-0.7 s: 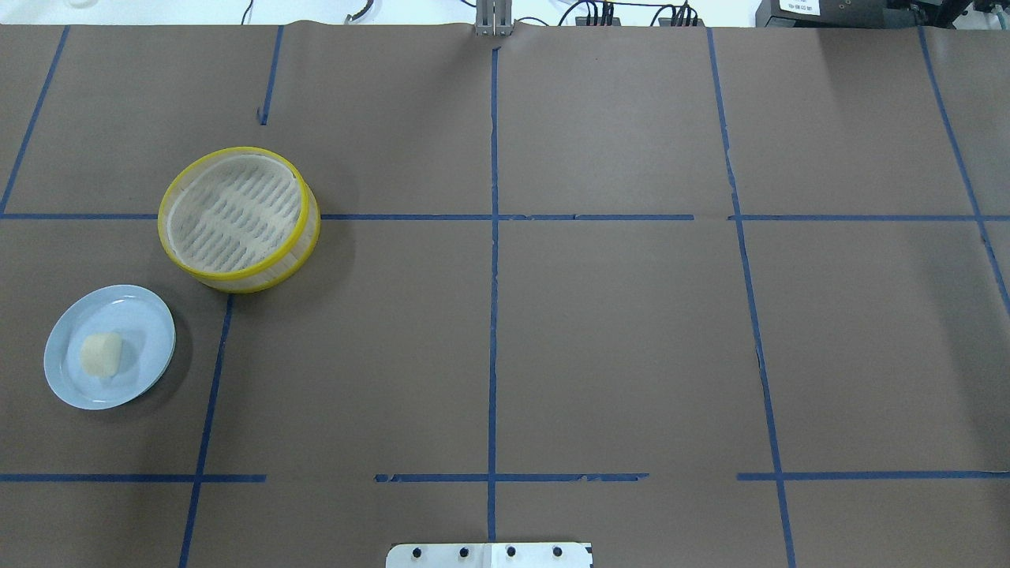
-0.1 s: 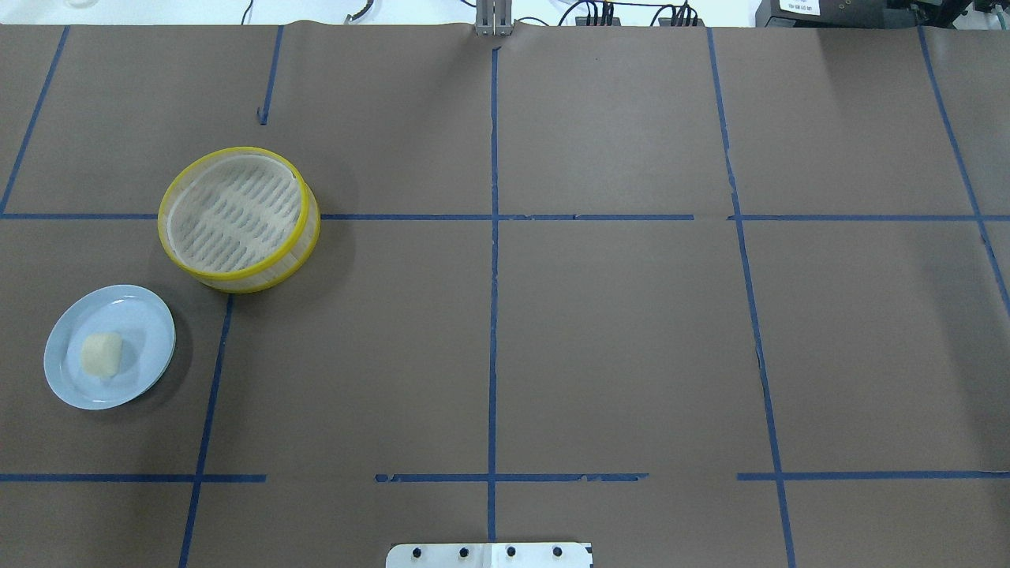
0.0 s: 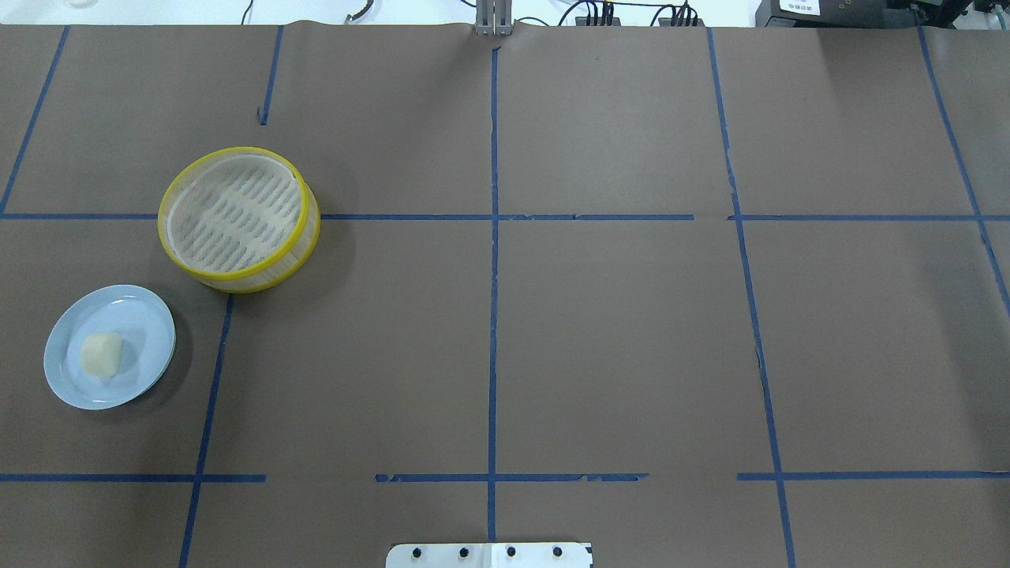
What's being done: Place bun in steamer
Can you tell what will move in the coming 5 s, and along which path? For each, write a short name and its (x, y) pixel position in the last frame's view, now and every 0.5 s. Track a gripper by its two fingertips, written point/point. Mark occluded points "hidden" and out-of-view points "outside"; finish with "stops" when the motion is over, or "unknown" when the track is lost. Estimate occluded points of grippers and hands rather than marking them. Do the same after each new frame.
white bun: (103, 355) (103, 355) (103, 355) (103, 355) (103, 355) (103, 355) (106, 357) (113, 355) (150, 277) (187, 201) (225, 223)
robot's left gripper: outside outside outside (50, 318)/(103, 316) (84, 339)/(137, 338) (94, 353)/(145, 352) (98, 355)/(140, 354) (116, 353)/(132, 352) (132, 289)/(145, 288) (198, 200)/(211, 198) (229, 228)/(243, 227)

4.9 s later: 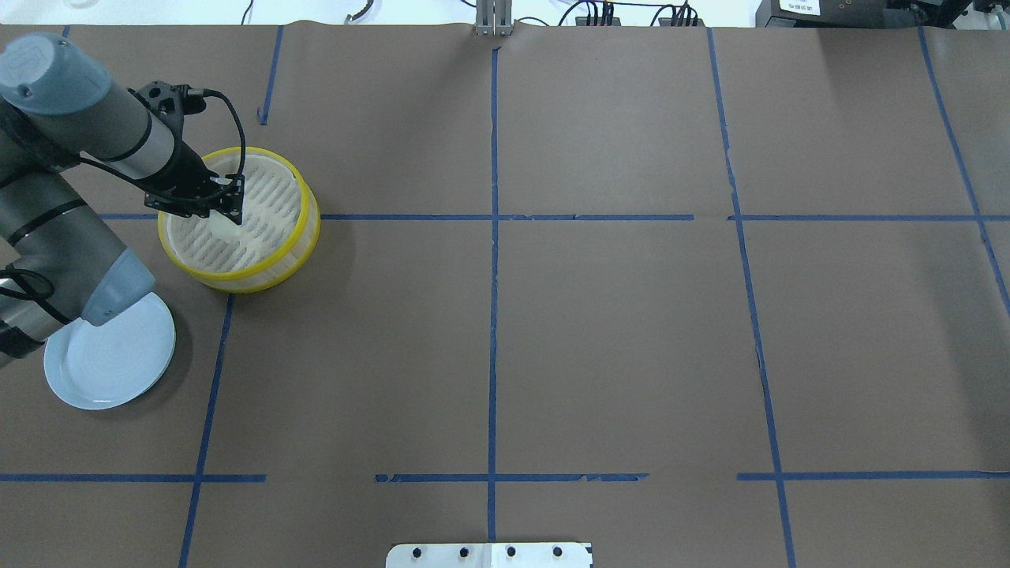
robot's left gripper: (227, 225)/(240, 223) (234, 233)/(248, 232) (235, 233)/(249, 232) (233, 231)/(249, 230) (226, 230)/(252, 229) (205, 210)/(245, 208) (82, 143)/(137, 146) outside outside outside outside

